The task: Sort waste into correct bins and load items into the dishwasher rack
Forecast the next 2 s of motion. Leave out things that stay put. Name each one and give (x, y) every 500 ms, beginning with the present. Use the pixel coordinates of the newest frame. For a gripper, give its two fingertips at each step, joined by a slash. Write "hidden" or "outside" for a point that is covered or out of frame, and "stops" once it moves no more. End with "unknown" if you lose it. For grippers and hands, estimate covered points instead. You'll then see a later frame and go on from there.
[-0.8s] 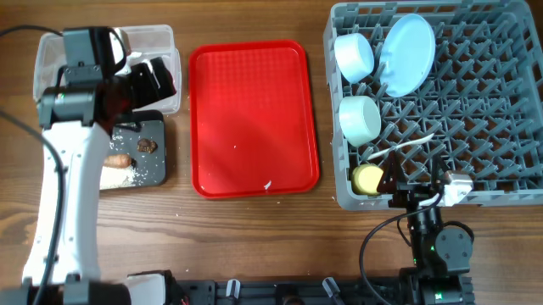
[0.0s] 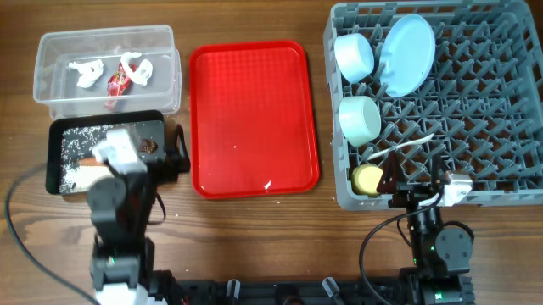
robot's left gripper: (136, 134)/(179, 129) (139, 156)/(181, 154) (140, 163)/(181, 160) stops

